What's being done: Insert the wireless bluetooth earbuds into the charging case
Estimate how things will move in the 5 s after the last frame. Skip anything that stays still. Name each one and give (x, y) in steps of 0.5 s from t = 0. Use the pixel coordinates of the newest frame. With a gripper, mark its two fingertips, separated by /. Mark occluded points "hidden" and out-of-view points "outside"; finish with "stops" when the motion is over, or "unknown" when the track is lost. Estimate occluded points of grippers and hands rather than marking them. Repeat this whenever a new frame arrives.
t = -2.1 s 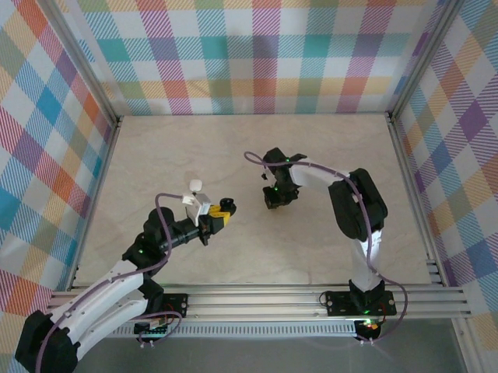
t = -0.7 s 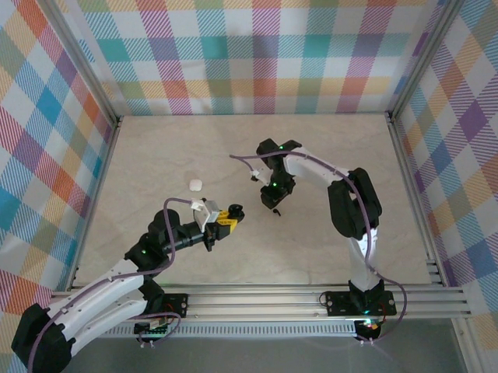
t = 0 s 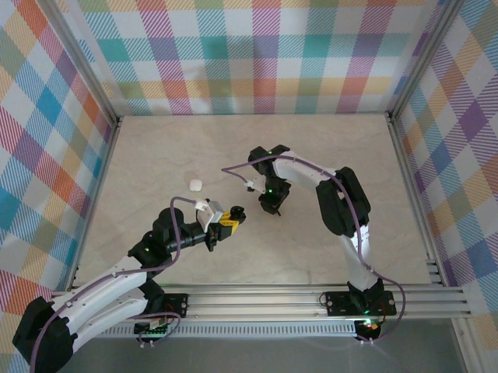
black round charging case: (237, 214) (237, 214) (237, 214) (238, 213) (243, 208) (249, 201) (251, 196) (251, 194) (251, 194) (253, 196) (254, 197)
black earbud: (277, 212) (277, 212) (277, 212) hidden hidden (261, 183) (256, 187) (250, 191) stops
robot's left gripper: (235, 219)/(237, 222) (235, 219)/(237, 221) (236, 220)/(237, 222) (236, 220)/(237, 222) (242, 214)/(243, 217) (248, 206)/(249, 208) (249, 198)/(251, 201) (249, 197)/(250, 200) (250, 198)/(251, 201) (253, 202)/(254, 205) (253, 201)/(254, 204)
robot's right gripper: (273, 211)/(277, 204) (274, 213)/(278, 207) (275, 212)/(277, 209) (272, 207)/(274, 206) (269, 182)/(270, 182) (264, 174)/(265, 173) (255, 181)/(255, 180) (250, 190)/(251, 188) stops

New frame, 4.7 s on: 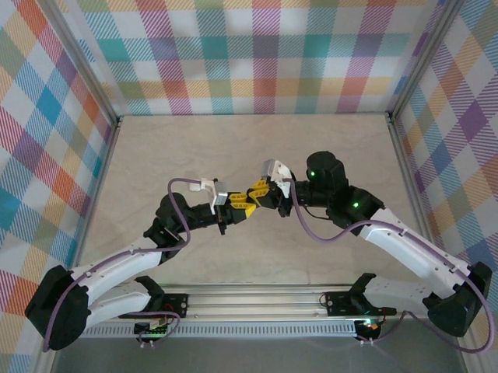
black round charging case: (254, 197) (254, 197) (252, 196) (251, 195) (250, 193) (249, 191) (248, 190) (248, 191) (258, 193) (263, 194) (265, 193)
black earbud: (251, 196) (251, 195) (251, 197) hidden hidden hidden hidden (251, 194) (260, 196) (265, 196) (267, 196)
robot's left gripper: (253, 202)/(254, 204) (253, 201)/(254, 204) (253, 200)/(253, 203) (250, 199)/(251, 202) (250, 198)/(250, 201) (248, 194)/(249, 197) (248, 195)/(249, 198) (246, 196)/(247, 198) (256, 198)/(256, 200) (262, 198)/(263, 200) (263, 196)/(264, 198)
robot's right gripper: (251, 193)/(252, 191) (252, 192)/(252, 190) (252, 196)/(252, 193) (248, 199)/(249, 191) (247, 202)/(249, 190) (246, 197)/(251, 180) (245, 191)/(251, 174) (255, 176)/(264, 165) (267, 172)/(276, 172) (259, 179)/(263, 180) (257, 184)/(259, 186)

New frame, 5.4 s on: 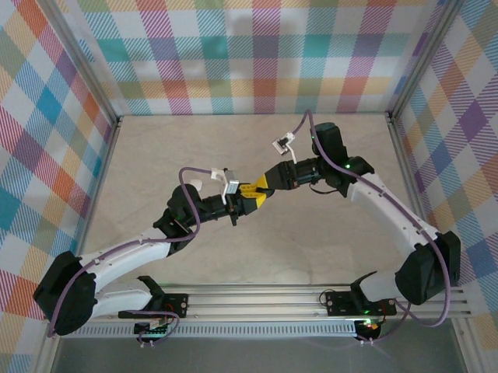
black round charging case: (265, 190) (257, 191) (250, 189) (248, 177) (253, 171) (250, 169) (278, 171) (296, 175) (302, 179) stops
robot's left gripper: (263, 191)/(264, 194) (255, 193)/(256, 195) (245, 191)/(247, 192) (245, 178)/(247, 178) (251, 174)/(252, 174) (248, 173)/(255, 174) (213, 180)/(238, 181) (209, 188)/(235, 192) (207, 190)/(233, 196) (202, 183)/(228, 189) (172, 174)/(201, 180)
robot's right gripper: (257, 184)/(260, 184) (262, 179)/(264, 174) (261, 176)/(264, 172) (259, 172)/(263, 173) (256, 174)/(257, 175) (255, 172)/(255, 172) (278, 165)/(280, 165) (301, 172)/(303, 173) (302, 178)/(310, 183) (309, 166)/(328, 175) (333, 182)/(360, 186)

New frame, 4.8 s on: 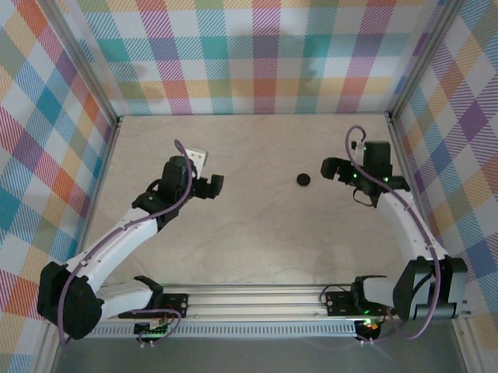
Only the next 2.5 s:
robot's left gripper: (188, 168)/(216, 176) (164, 183)/(192, 185) (162, 188)/(189, 189) (158, 182)/(185, 181) stops
robot's right gripper: (327, 166)/(352, 172) (334, 187)/(361, 190) (329, 182)/(355, 183) (331, 177)/(357, 178) stops

